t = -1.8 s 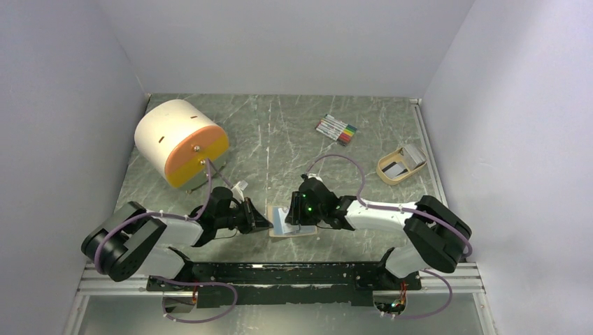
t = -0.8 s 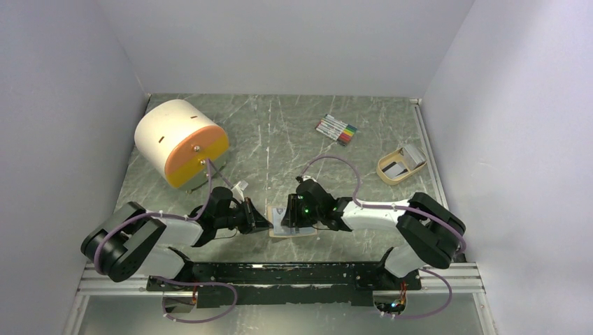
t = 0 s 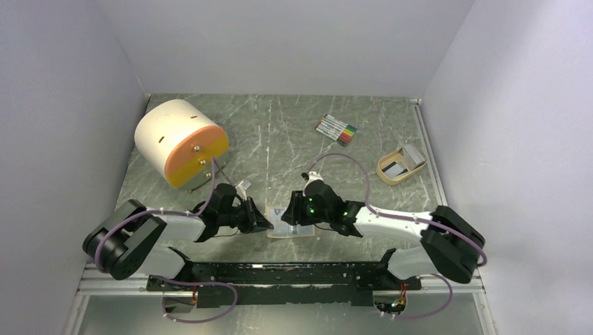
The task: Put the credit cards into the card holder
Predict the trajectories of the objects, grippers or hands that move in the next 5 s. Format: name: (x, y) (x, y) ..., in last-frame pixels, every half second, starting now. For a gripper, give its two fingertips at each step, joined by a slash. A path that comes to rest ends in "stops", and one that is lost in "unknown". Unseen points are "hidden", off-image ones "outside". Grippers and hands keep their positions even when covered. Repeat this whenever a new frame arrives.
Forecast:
tan card holder wallet: (291, 222) (281, 223) (279, 224) (276, 225) (274, 226) (273, 226) (272, 227) (270, 227) (272, 226) (277, 225) (279, 225)
light grey credit card: (280, 221) (270, 222) (267, 223) (265, 224) (263, 225) (261, 226) (260, 227) (259, 227) (261, 225) (265, 223) (267, 223)
robot's left gripper: (273, 227)/(273, 227) (263, 227)/(263, 227) (259, 229)/(259, 229) (260, 229)/(260, 229) (255, 230)/(255, 230) (254, 231)/(254, 231) (254, 232)/(254, 232) (251, 232)/(251, 232) (252, 231)/(255, 230) (264, 220)/(267, 219) (265, 221)/(267, 220)
robot's right gripper: (282, 217)/(291, 217) (296, 211)/(304, 211) (300, 216)/(309, 214) (299, 208)/(306, 201) (303, 226)/(305, 216) (294, 231)/(294, 218) (291, 223)/(291, 222) (287, 215)/(288, 212) (286, 221)/(288, 217) (283, 215)/(288, 210) (283, 214)/(291, 213)

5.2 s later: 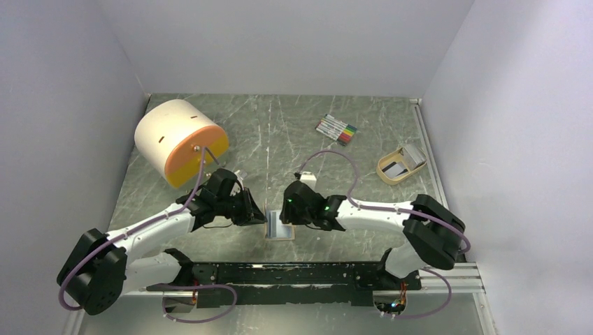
robot's left gripper: (265, 220)/(267, 220) (265, 220)/(266, 219) (265, 220)/(266, 219) (264, 221)/(265, 220) (264, 220)/(265, 220) (267, 221)/(270, 219) (274, 218)/(278, 216) (281, 208)/(285, 206) (277, 207)/(278, 207) (278, 215)/(279, 215) (279, 217)/(280, 216)
robot's right gripper: (281, 216)/(292, 217) (277, 218)/(291, 219) (286, 217)/(296, 217) (281, 218)/(292, 217) (283, 219)/(289, 218) (291, 219)/(291, 219) (297, 217)/(298, 217) (301, 215)/(301, 215) (300, 217)/(301, 217) (295, 215)/(295, 215) (285, 223)/(289, 222)

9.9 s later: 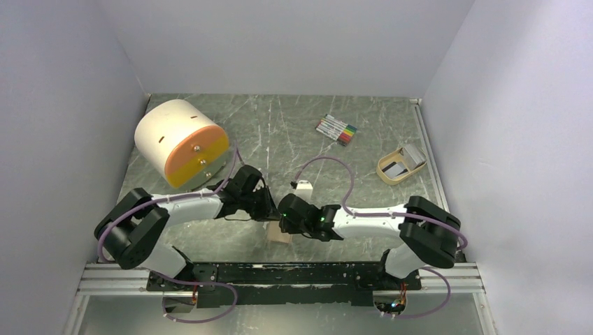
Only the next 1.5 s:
robot's left gripper: (280, 218)/(282, 218) (272, 209)/(281, 206) (244, 169)/(263, 168) (225, 184)/(245, 185)
robot's right gripper: (281, 223)/(288, 223) (280, 206)/(305, 204) (295, 182)/(321, 182) (301, 183)/(326, 183)

